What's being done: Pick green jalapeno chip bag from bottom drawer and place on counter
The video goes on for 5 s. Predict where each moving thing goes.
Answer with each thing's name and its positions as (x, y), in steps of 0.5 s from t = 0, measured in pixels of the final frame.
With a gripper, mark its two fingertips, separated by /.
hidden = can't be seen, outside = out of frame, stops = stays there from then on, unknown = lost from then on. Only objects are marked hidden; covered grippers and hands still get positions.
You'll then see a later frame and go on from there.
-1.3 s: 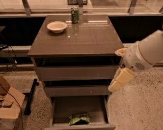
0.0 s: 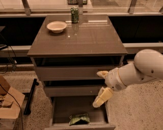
robot gripper with yellow fingers: (97, 74)/(94, 106) (95, 79)/(93, 109) (92, 85)/(91, 112) (90, 89)/(89, 114) (88, 93)/(88, 116) (84, 97)/(83, 118) (81, 101)/(81, 120) (81, 103)/(82, 121) (83, 105)/(81, 121) (85, 106)/(80, 121) (87, 108)/(80, 121)

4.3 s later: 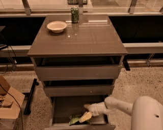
green jalapeno chip bag: (79, 119) (79, 119) (79, 119) (79, 119) (77, 118) (76, 118) (77, 118) (78, 117) (80, 117) (84, 116) (94, 105)
robot gripper with yellow fingers: (84, 106)/(80, 121) (86, 107)/(80, 121) (88, 110)/(80, 122) (88, 112)/(81, 122) (85, 113)/(82, 120) (83, 114)/(82, 119) (83, 116)/(82, 119) (84, 115)/(84, 117) (88, 113)/(87, 116) (92, 110)/(92, 113) (100, 93)/(100, 97)

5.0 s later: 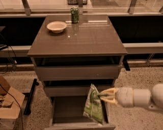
green jalapeno chip bag: (94, 105) (97, 89) (99, 78) (95, 69) (92, 61) (88, 51) (82, 40) (77, 35) (74, 33) (74, 39) (75, 43)
robot gripper with yellow fingers: (100, 93)/(100, 97) (101, 75)/(101, 79) (102, 63)/(101, 67) (98, 54)/(97, 58) (93, 45)/(93, 49) (88, 35)/(88, 39) (80, 22)/(80, 26) (74, 18)/(75, 22) (72, 18)/(72, 21) (71, 13)/(70, 27) (72, 9)/(71, 31)

